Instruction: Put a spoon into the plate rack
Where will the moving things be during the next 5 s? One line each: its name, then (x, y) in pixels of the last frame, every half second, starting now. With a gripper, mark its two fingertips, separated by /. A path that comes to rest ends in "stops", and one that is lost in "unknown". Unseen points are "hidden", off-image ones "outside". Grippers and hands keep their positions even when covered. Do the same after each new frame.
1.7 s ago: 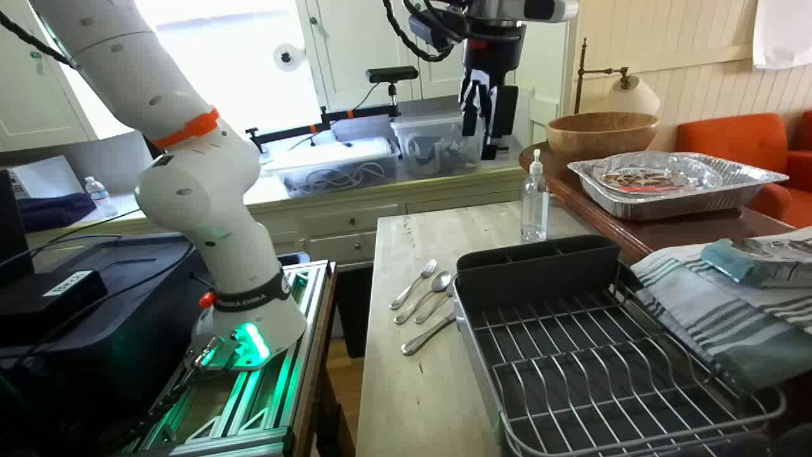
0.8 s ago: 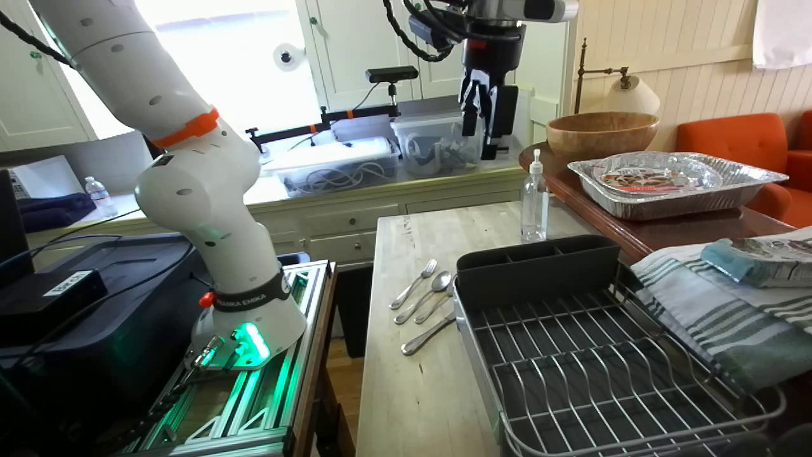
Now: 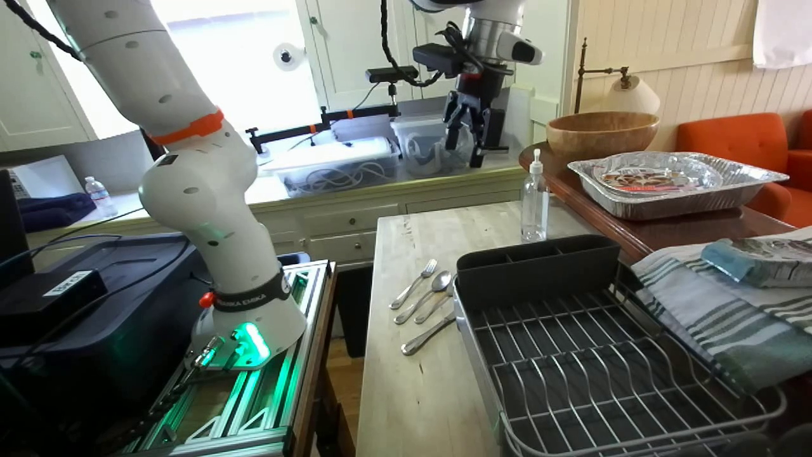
gripper: (475, 168)/(452, 151) (458, 189)/(435, 170) (443, 223)/(421, 201) (449, 238)/(425, 217) (449, 238)/(425, 217) (446, 245)/(424, 225) (448, 254)/(424, 236) (448, 264)/(424, 247) (445, 274)/(421, 257) (443, 281)/(419, 264) (452, 280)/(431, 263)

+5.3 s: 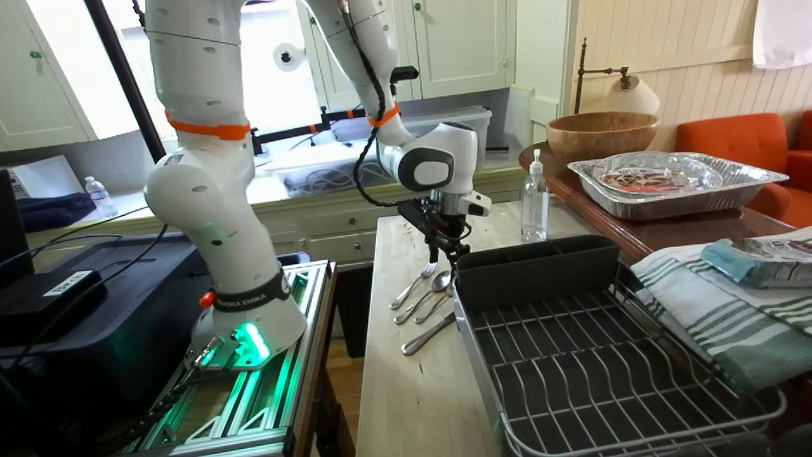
gripper: (454, 280)/(434, 262) (448, 280)/(433, 260) (441, 280)/(433, 259) (437, 281)/(432, 259) (436, 283)/(434, 263) (437, 285)/(437, 268) (443, 283)/(443, 268) (445, 281)/(445, 264) (450, 280)/(450, 260) (454, 283)/(452, 264) (451, 281)/(451, 273)

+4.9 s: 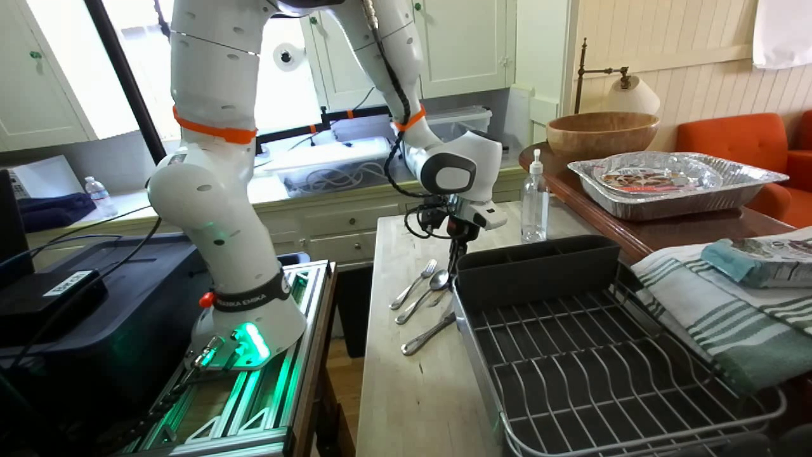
large metal spoon: (424, 294) (424, 294) (422, 294) (415, 289) (408, 284) (405, 280) (410, 278) (415, 267) (423, 245) (440, 222) (465, 208)
gripper: (452, 282)/(451, 272) (452, 282)/(451, 269) (449, 282)/(448, 264) (439, 277)/(439, 262) (438, 272)/(438, 268) (438, 270)/(438, 269) (442, 267)/(442, 266) (450, 253)/(449, 252) (457, 230)/(457, 229) (472, 201)/(471, 201) (494, 180)/(493, 180)

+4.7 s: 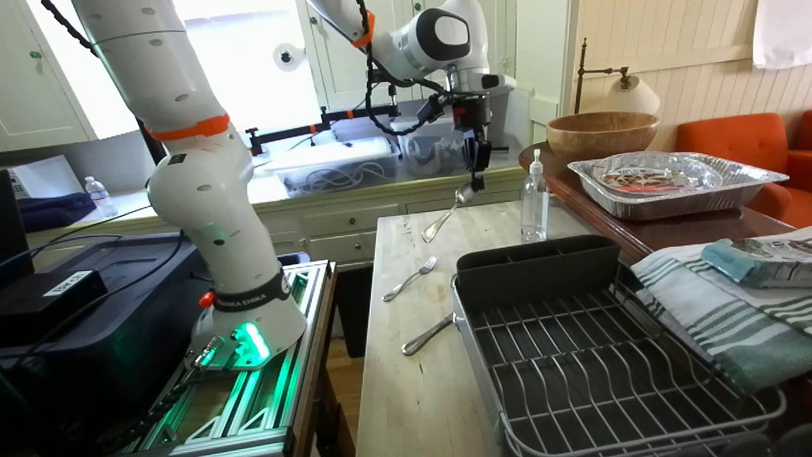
large metal spoon: (449, 212) (478, 205) (497, 204) (498, 209) (490, 209) (492, 205) (504, 193) (510, 189) (512, 194) (513, 199) (518, 202)
gripper: (481, 189)/(481, 189) (504, 174)/(504, 174) (515, 169)/(514, 169) (515, 172)/(514, 171) (503, 172)/(502, 171) (503, 163)/(502, 162) (509, 149)/(508, 149) (511, 139)/(510, 139) (515, 145)/(514, 144) (516, 153)/(515, 152) (522, 155)/(521, 154)

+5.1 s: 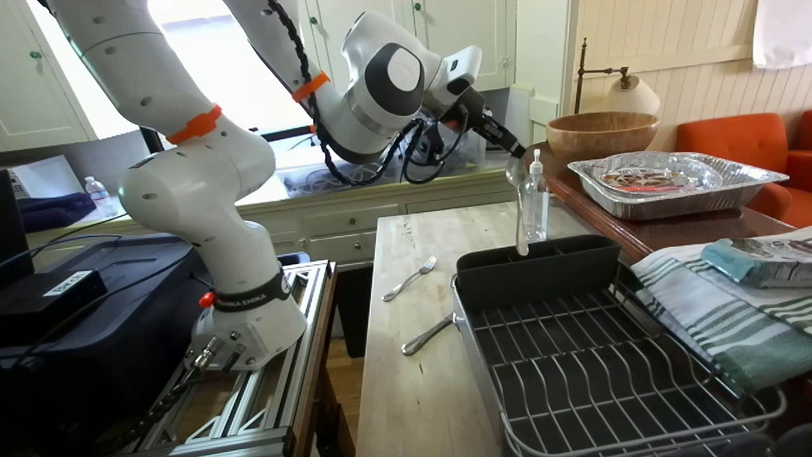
large metal spoon: (519, 202) (519, 202) (519, 215) (517, 232) (519, 242) (539, 250) (549, 253) stops
gripper: (522, 154)/(521, 154) (520, 154)/(519, 153) (521, 167)/(520, 166) (523, 186)/(522, 185) (527, 198)/(526, 197) (530, 207)/(520, 194) (527, 205)/(507, 183) (503, 206)/(487, 182) (473, 215)/(466, 187) (445, 225)/(443, 195) (421, 244)/(423, 214)

